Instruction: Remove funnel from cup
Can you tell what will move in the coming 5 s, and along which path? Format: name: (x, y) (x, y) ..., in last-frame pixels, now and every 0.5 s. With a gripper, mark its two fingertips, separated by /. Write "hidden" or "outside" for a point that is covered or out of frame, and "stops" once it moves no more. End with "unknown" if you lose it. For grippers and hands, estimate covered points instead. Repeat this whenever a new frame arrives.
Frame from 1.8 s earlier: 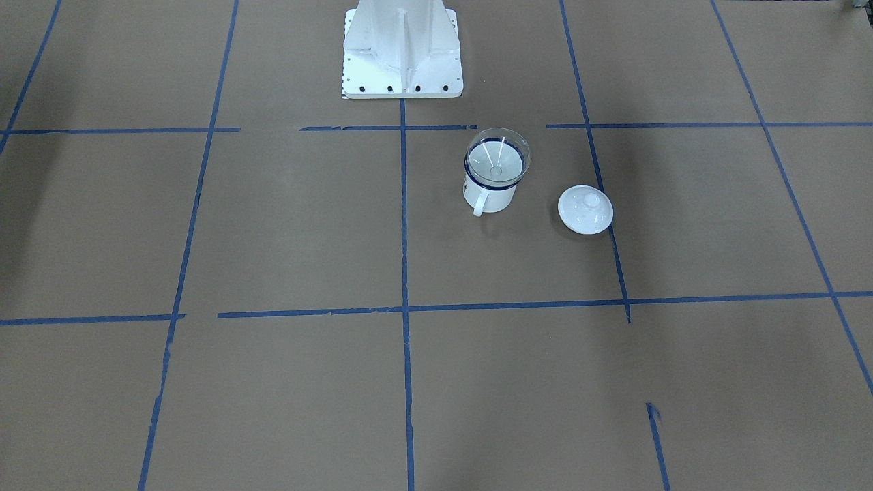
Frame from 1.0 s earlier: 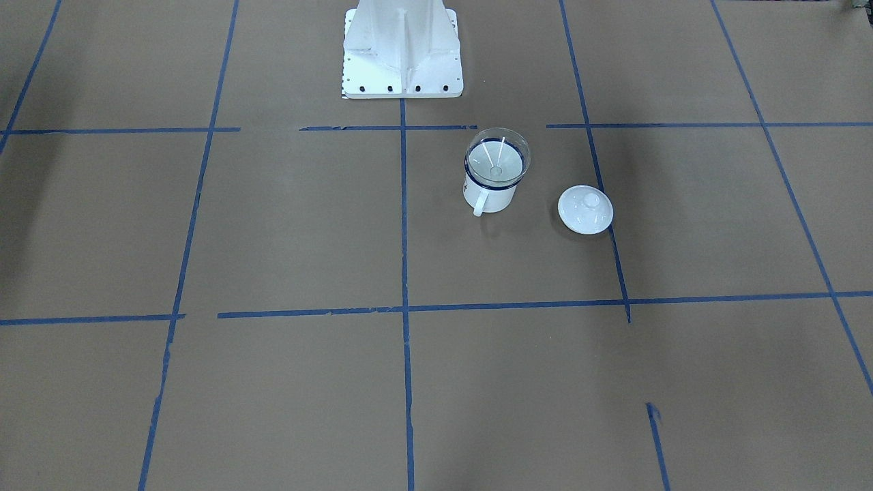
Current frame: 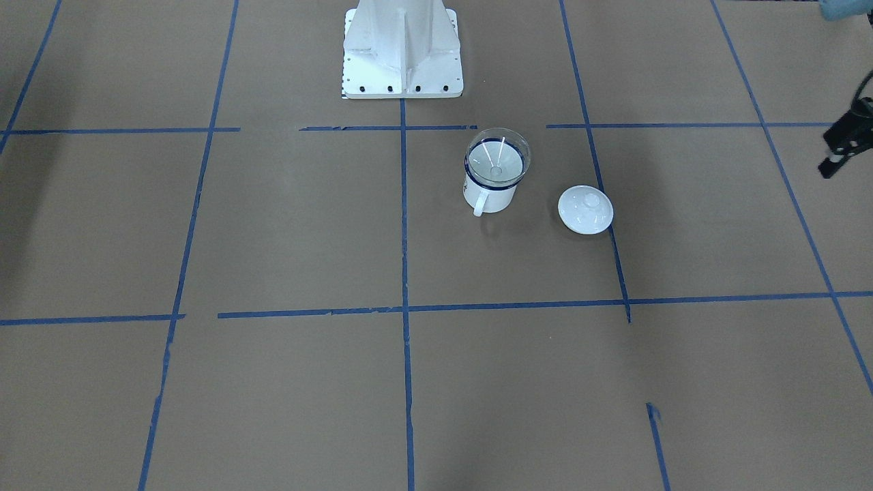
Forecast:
clear plastic funnel: (496, 161) (496, 161) (496, 161) (496, 161) (496, 161) (499, 165) (504, 171) (529, 180) (555, 190) (576, 211) (582, 272)
robot's left gripper: outside/(826, 174) (700, 165)/(642, 160) (577, 147)/(522, 144) (524, 150)/(473, 149) (502, 166)/(455, 166) (490, 170)/(462, 170) (476, 166)/(473, 166) (488, 138)/(486, 138) (522, 131)/(519, 131) (550, 215)/(548, 215) (601, 312)/(600, 313)

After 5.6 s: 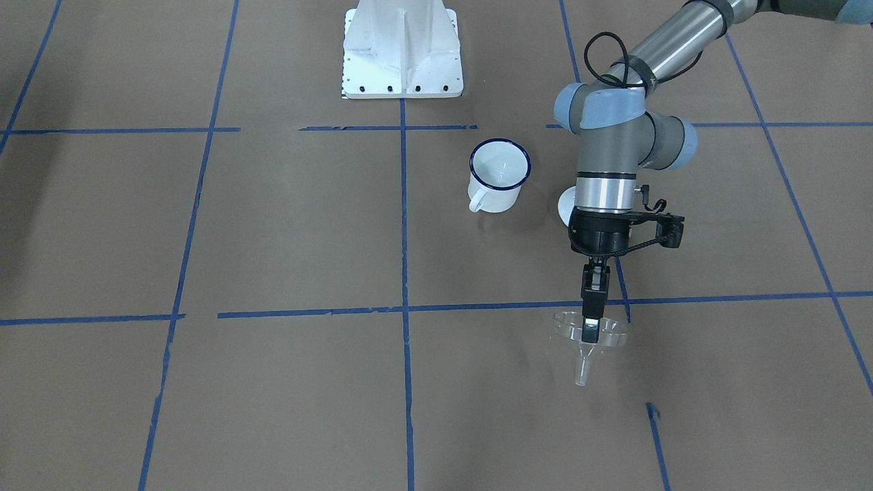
robot's left gripper: (592, 340)/(592, 341) (581, 339)/(581, 340) (585, 341)/(585, 342) (589, 339)/(588, 346) (593, 327)/(585, 343) (600, 291)/(574, 304) (614, 232)/(577, 242) (637, 222)/(594, 230) (630, 220)/(587, 228) (609, 209)/(568, 215) (608, 208)/(580, 213)

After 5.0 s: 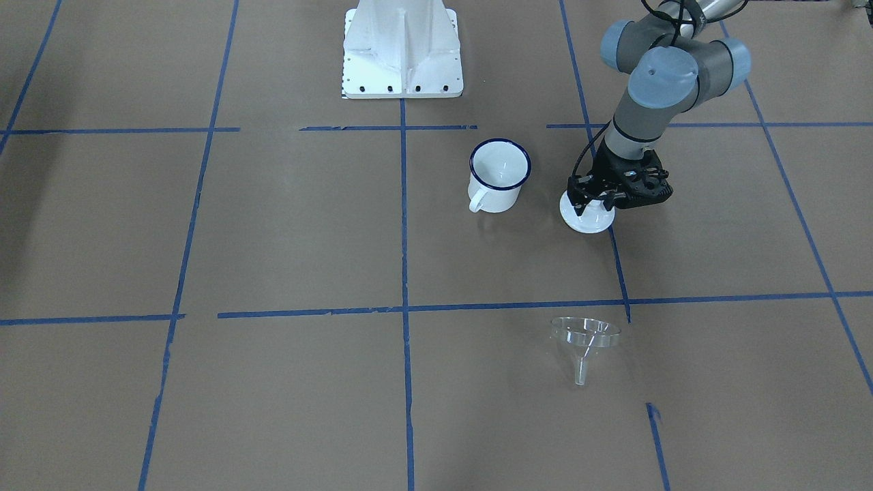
white round lid: (587, 209) (587, 209) (588, 209) (587, 202) (574, 188) (549, 172) (523, 155) (509, 155) (502, 158) stops
robot's left gripper: (607, 208)/(579, 213) (611, 204)/(584, 208) (608, 202)/(585, 206) (601, 196)/(585, 199) (607, 168)/(590, 171) (596, 145)/(577, 150) (543, 139)/(524, 144) (521, 141)/(503, 145) (517, 145)/(500, 149) stops

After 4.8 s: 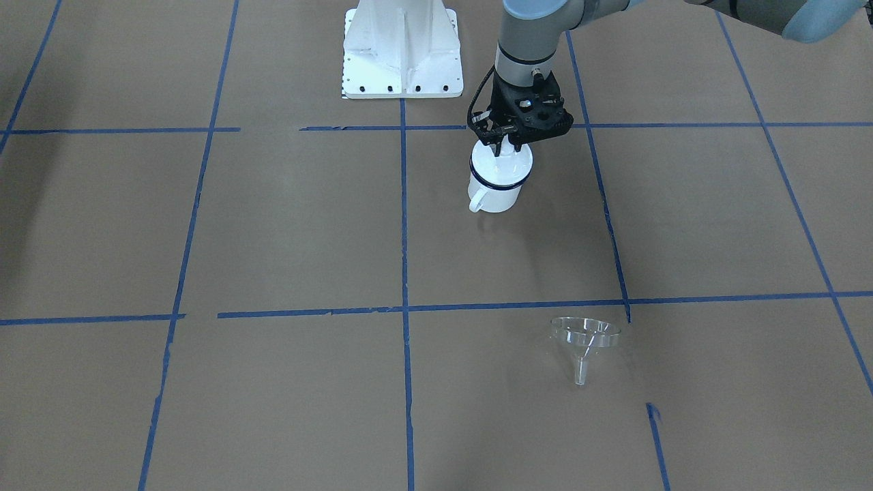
robot's left gripper: (517, 150)/(499, 153) (525, 145)/(489, 153) (531, 141)/(484, 151) (505, 138)/(457, 146) (487, 155)/(440, 162) (483, 164)/(438, 171) (480, 166)/(435, 172) (487, 155)/(440, 160) (582, 172)/(528, 171) (790, 210)/(730, 209) outside

